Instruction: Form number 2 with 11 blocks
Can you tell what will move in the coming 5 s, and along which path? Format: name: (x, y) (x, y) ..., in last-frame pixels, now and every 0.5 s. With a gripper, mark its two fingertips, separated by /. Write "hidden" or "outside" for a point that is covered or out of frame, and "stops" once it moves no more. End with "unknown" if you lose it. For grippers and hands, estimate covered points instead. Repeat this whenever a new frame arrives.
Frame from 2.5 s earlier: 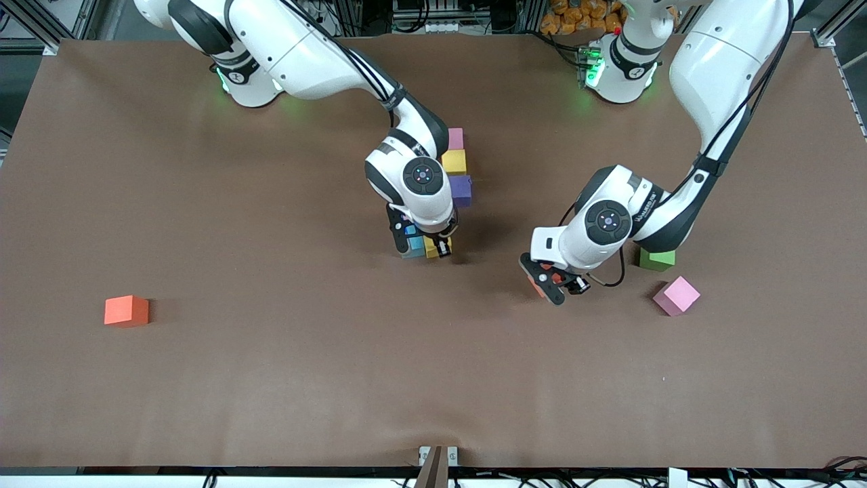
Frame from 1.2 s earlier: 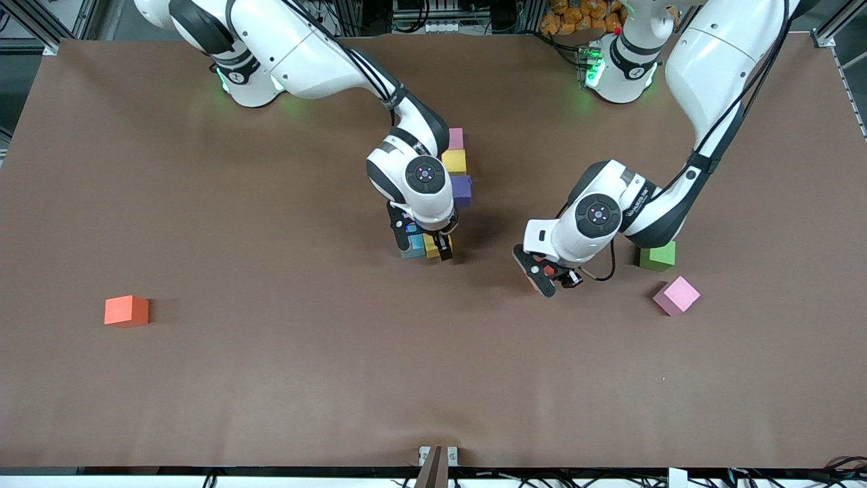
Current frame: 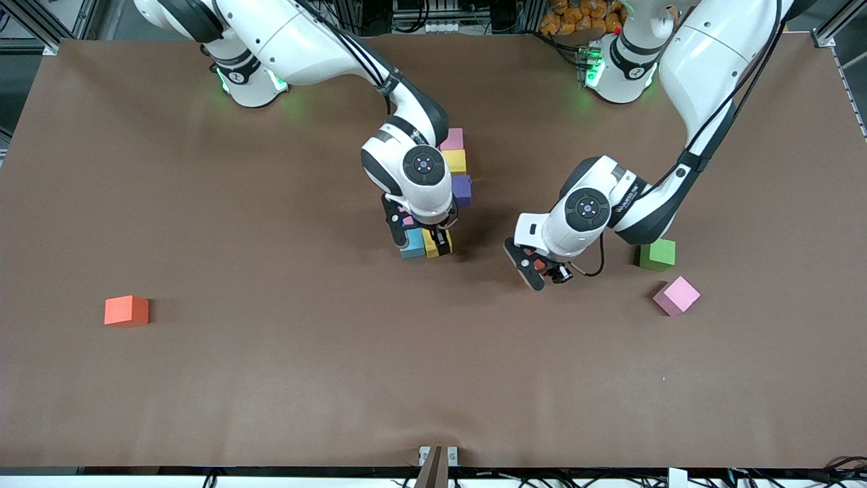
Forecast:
orange block: (534, 271) (528, 267) (522, 261) (507, 256) (484, 248) (472, 243) (468, 241) (465, 240) stops
robot's left gripper: (533, 255)/(546, 273) (528, 253)/(540, 271) (522, 250)/(533, 268) (509, 244)/(518, 262) (489, 238)/(496, 256) (479, 234)/(484, 252) (472, 230)/(477, 249) (470, 230)/(475, 248) (468, 229)/(473, 249) (464, 228)/(470, 250) (463, 222)/(471, 252)
robot's right gripper: (429, 215)/(440, 247) (405, 226)/(419, 258) (349, 249)/(372, 279) (276, 259)/(310, 278) (204, 257)/(246, 259) (145, 239)/(192, 233) (134, 219)/(184, 211) (72, 210)/(131, 200) (39, 198)/(99, 192) (40, 193)/(98, 191) (60, 193)/(114, 186)

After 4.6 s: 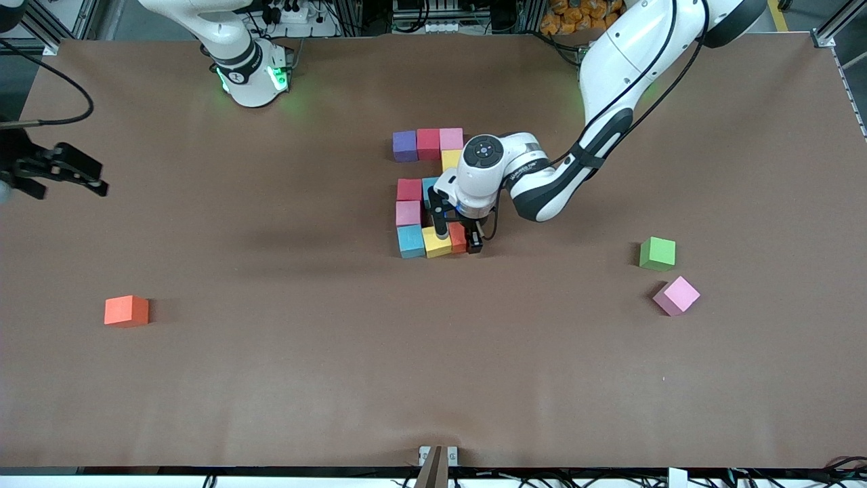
robot's left gripper: (464, 227)/(469, 250) (463, 222)/(471, 253) (458, 221)/(466, 252) (450, 215)/(457, 246) (458, 219)/(474, 250) (516, 205)/(552, 234) (631, 198)/(687, 210) (696, 198)/(756, 201) (717, 183)/(777, 182) (730, 175)/(789, 172) (724, 179)/(782, 177)
robot's right gripper: (52, 195)/(108, 192) (53, 192)/(107, 185) (56, 195)/(110, 187) (56, 196)/(110, 188) (54, 195)/(108, 188) (47, 191)/(104, 185) (49, 190)/(105, 184) (46, 183)/(102, 176) stops

